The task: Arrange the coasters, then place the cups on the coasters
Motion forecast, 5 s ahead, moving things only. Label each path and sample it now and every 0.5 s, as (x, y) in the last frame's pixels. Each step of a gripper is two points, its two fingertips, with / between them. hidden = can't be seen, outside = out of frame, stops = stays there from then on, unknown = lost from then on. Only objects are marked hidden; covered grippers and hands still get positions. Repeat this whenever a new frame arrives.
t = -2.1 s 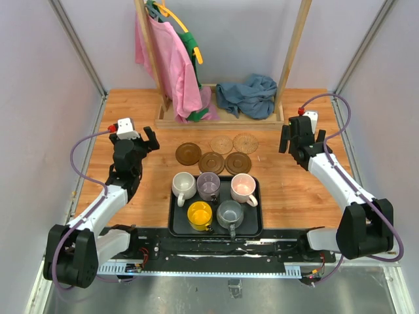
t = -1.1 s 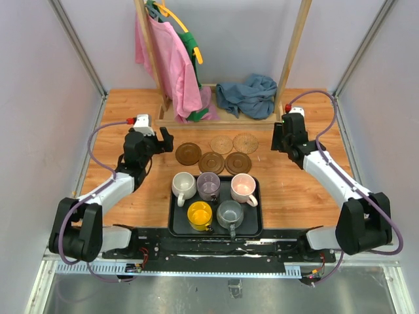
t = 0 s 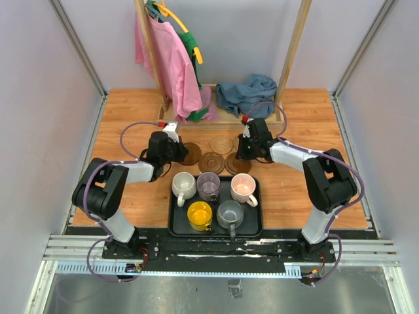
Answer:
dark brown wooden coaster: (189, 154) (189, 154) (188, 154) (182, 151) (175, 147) (175, 147) (175, 147) (175, 147) (175, 147) (171, 142) (169, 140)
dark brown wooden coaster: (211, 163) (211, 163) (211, 163) (211, 163) (211, 163) (211, 163) (211, 163) (211, 163) (205, 157) (201, 148) (202, 145)
dark brown wooden coaster: (238, 163) (238, 163) (252, 162) (267, 155) (282, 148) (282, 148) (282, 148) hidden hidden (282, 148) (282, 148)
robot's left gripper: (189, 151)/(189, 151) (190, 154)/(190, 154) (187, 151)/(187, 151) (173, 143)/(173, 143) (171, 133)/(171, 133) (171, 133)/(171, 133) (177, 146)/(177, 146) (179, 150)/(179, 150) (175, 145)/(175, 145) (170, 139)/(170, 139) (167, 135)/(167, 135)
robot's right gripper: (236, 157)/(236, 157) (238, 160)/(238, 160) (252, 159)/(252, 159) (281, 155)/(281, 155) (281, 140)/(281, 141) (266, 133)/(269, 133) (229, 155)/(230, 155) (213, 161)/(213, 160) (203, 154)/(203, 154) (201, 145)/(201, 145) (208, 134)/(215, 131)

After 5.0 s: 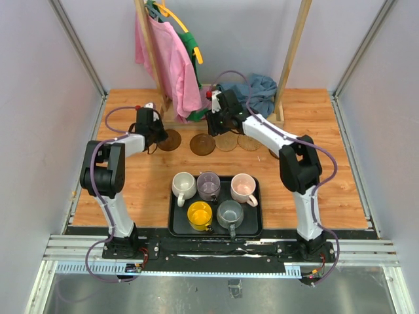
dark brown wooden coaster: (282, 148) (282, 148) hidden hidden hidden (282, 148) (282, 148) (282, 148) (285, 149) (290, 150) (290, 150)
light woven coaster: (249, 140) (249, 140) (249, 140) (250, 140) (251, 141) (251, 141) (251, 141) (251, 141) (258, 144) (265, 144) (261, 144)
robot's left gripper: (167, 135)/(167, 135) (182, 139)/(182, 139) (194, 141)/(194, 141) (195, 142)/(195, 142) (194, 143)/(194, 143) stops
robot's right gripper: (209, 134)/(216, 130) (225, 142)/(233, 139) (224, 139)/(226, 138) (225, 143)/(225, 142) (228, 145)/(229, 145) (235, 128)/(236, 128) (252, 137)/(253, 137) (250, 141)/(251, 141) (255, 146)/(256, 146) (265, 144)/(265, 144) (261, 144)/(261, 144)

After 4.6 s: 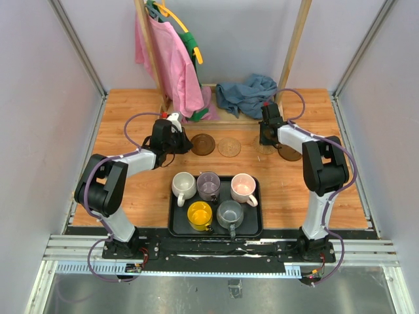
robot's left gripper: (193, 145)/(193, 145) (193, 145)/(193, 145) (192, 146)/(192, 146) (192, 145)/(192, 145) (199, 146)/(199, 146) (199, 143)/(199, 143) (195, 143)/(195, 143) (196, 145)/(196, 145) (197, 140)/(197, 140) (194, 135)/(194, 135) (175, 136)/(175, 136)
robot's right gripper: (264, 144)/(265, 144) (258, 144)/(258, 144) (256, 144)/(257, 144) (258, 141)/(260, 141) (261, 140)/(266, 139) (266, 144)/(267, 144) (277, 143)/(277, 143) (288, 143)/(288, 143) (291, 149)/(292, 149) (289, 150)/(290, 150) (288, 145)/(289, 145)

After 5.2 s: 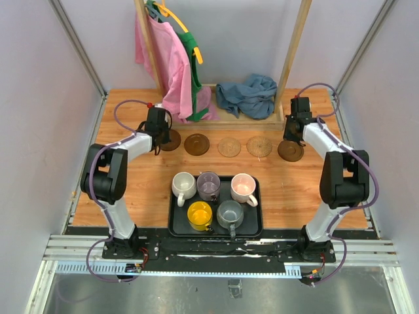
dark brown wooden coaster: (169, 140) (169, 140) (169, 140) (169, 140) (167, 142) (163, 145) stops
robot's left gripper: (165, 138)/(165, 138) (162, 139)/(163, 139) (170, 138)/(170, 138) (168, 142)/(168, 142) (165, 144)/(165, 144) (160, 147)/(160, 147) (159, 147)/(159, 147) (160, 147)/(161, 147) (174, 138)/(174, 138) (194, 135)/(195, 135) (199, 143)/(200, 143)
robot's right gripper: (289, 139)/(289, 139) (283, 135)/(283, 135) (281, 133)/(281, 133) (280, 134)/(280, 134) (278, 135)/(278, 135) (277, 135)/(277, 135) (276, 137)/(276, 137) (276, 136)/(276, 136) (292, 143)/(292, 143) (290, 149)/(290, 149) (286, 148)/(287, 148)

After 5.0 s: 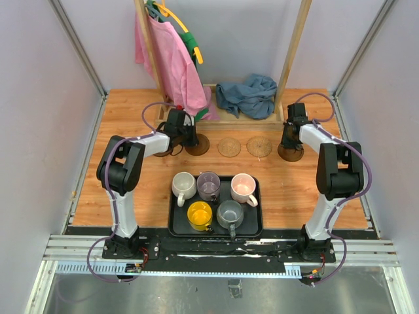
robot's left gripper: (199, 143)/(199, 143) (197, 145)/(197, 145) (195, 146)/(195, 146) (194, 146)/(194, 146) (193, 146)/(193, 146) (190, 145)/(190, 145) (190, 145)/(190, 145) (190, 145)/(190, 145) (189, 144)/(189, 144) (192, 138)/(193, 138) (194, 132)/(194, 132)
robot's right gripper: (285, 148)/(286, 148) (267, 145)/(267, 145) (243, 139)/(243, 139) (233, 145)/(234, 145) (226, 145)/(227, 145) (223, 145)/(224, 145) (222, 142)/(222, 142) (222, 144)/(223, 144) (229, 140)/(230, 140) (245, 145)/(246, 145) (259, 143)/(259, 143)

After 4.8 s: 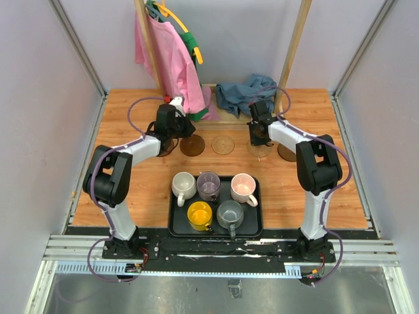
dark brown wooden coaster: (290, 150) (290, 150) (290, 150) (290, 150) (290, 150) (290, 150) (290, 150) (290, 150) (289, 150) (283, 148) (276, 147)
light woven coaster: (259, 146) (257, 145) (256, 144) (252, 145) stops
robot's left gripper: (195, 128)/(195, 128) (190, 141)/(191, 141) (184, 140)/(184, 140) (183, 141)/(183, 141) (183, 142)/(183, 142) (183, 142)/(183, 142) (183, 146)/(183, 146) stops
robot's right gripper: (255, 144)/(256, 144) (258, 146)/(259, 146) (254, 144)/(255, 144) (250, 145)/(250, 145) (249, 144)/(250, 144) (256, 127)/(257, 127) (285, 151)/(285, 152) (293, 151)/(293, 151) (288, 149)/(288, 149) (281, 146)/(282, 146) (273, 145)/(273, 145)

